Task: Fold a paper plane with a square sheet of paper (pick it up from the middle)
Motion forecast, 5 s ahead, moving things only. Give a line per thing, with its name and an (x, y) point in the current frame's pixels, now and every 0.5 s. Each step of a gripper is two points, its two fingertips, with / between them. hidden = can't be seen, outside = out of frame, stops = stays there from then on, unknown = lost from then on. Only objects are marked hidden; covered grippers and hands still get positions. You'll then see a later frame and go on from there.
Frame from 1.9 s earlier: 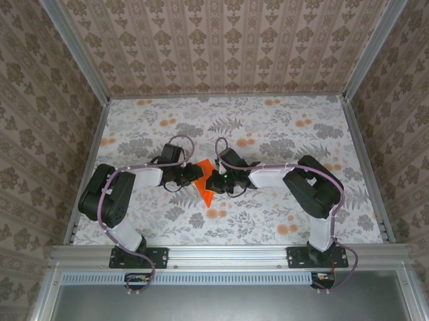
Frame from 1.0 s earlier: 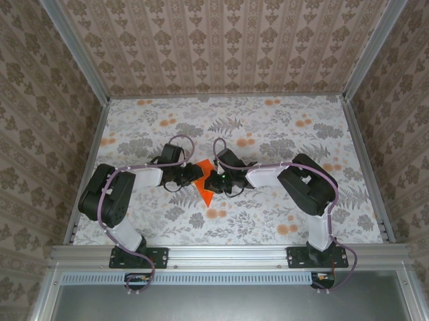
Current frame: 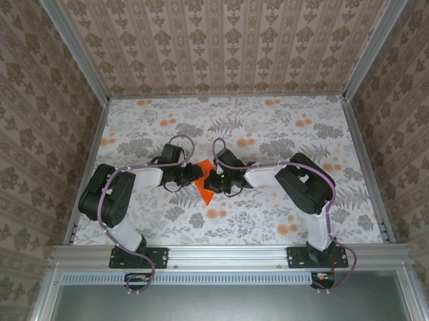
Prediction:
robot's left gripper: (198, 178)/(202, 176) (196, 179)/(201, 176) (186, 174)/(191, 171) (193, 178)/(197, 176) (201, 184)/(202, 183) (200, 186)/(200, 186) (199, 187)/(199, 187) (199, 186)/(199, 186) (199, 186)/(199, 186) (205, 187)/(205, 187) (211, 198)/(211, 198)
robot's right gripper: (204, 188)/(205, 189) (202, 187)/(206, 189) (199, 186)/(206, 189) (204, 188)/(206, 189) (205, 189)/(205, 189) (205, 189)/(205, 189) (209, 182)/(209, 182) (211, 183)/(212, 183) stops

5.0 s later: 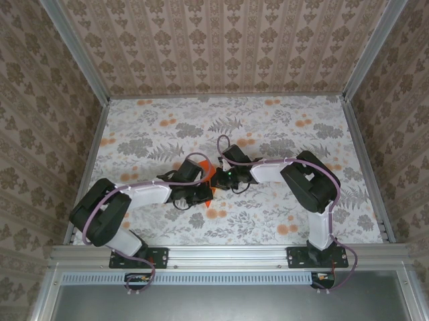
orange folded paper: (204, 180) (204, 180) (204, 180) (205, 181) (209, 181) (209, 181) (209, 181) (210, 181) (210, 181) stops
robot's left gripper: (211, 198)/(211, 198) (212, 199)/(212, 199) (210, 205)/(210, 205) (205, 208)/(205, 208) (209, 202)/(209, 202) stops
robot's right gripper: (211, 186)/(212, 186) (211, 186)/(212, 186) (211, 187)/(212, 187) (212, 187)/(213, 187) (216, 187)/(217, 188) (214, 185)/(215, 185) (213, 191)/(214, 191) (220, 184)/(220, 184) (226, 175)/(226, 175) (214, 190)/(214, 190) (229, 174)/(231, 175)

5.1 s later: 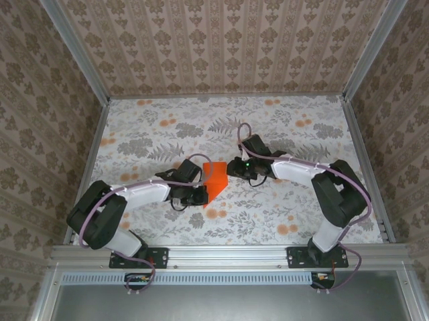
orange folded paper: (214, 181) (214, 181) (214, 181) (212, 181) (211, 181) (214, 178) (218, 176) (223, 176) (229, 175) (234, 175) (234, 176)
robot's left gripper: (205, 201)/(206, 201) (203, 187)/(210, 186) (202, 186)/(207, 185) (200, 186)/(205, 186) (197, 187)/(202, 186) (196, 186)/(202, 185) (190, 181)/(203, 179) (197, 167)/(218, 170) (213, 175)/(229, 185) (220, 180)/(230, 189) (225, 181)/(232, 187)
robot's right gripper: (228, 172)/(233, 174) (222, 177)/(231, 182) (220, 181)/(228, 185) (216, 181)/(222, 185) (213, 182)/(217, 185) (211, 181)/(214, 183) (221, 177)/(221, 177) (236, 172)/(236, 172) (238, 175)/(238, 175) (237, 175)/(237, 175) (236, 177)/(236, 177)

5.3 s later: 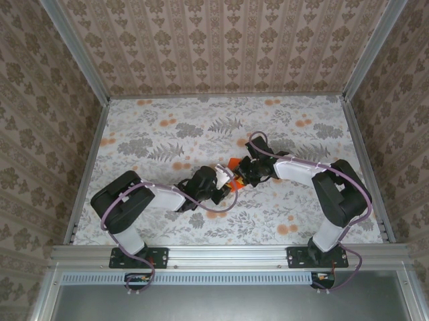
robot's right gripper: (234, 175)/(237, 179) (240, 164)/(250, 172) (234, 175)/(243, 180) (236, 178)/(244, 183) (235, 178)/(243, 183) (235, 178)/(243, 183) (234, 178)/(244, 183) (233, 178)/(244, 183) (233, 178)/(244, 183) stops

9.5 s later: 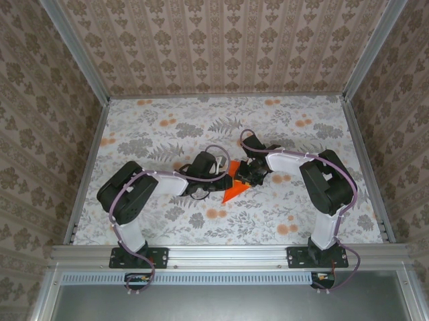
robot's right gripper: (239, 183)/(246, 186) (239, 183)/(246, 186) (238, 180)/(245, 183) (241, 175)/(241, 175) (236, 183)/(236, 183) (243, 178)/(243, 178) (234, 178)/(234, 178) (247, 171)/(247, 171) (238, 171)/(239, 171) (251, 164)/(251, 165) (245, 163)/(245, 163)

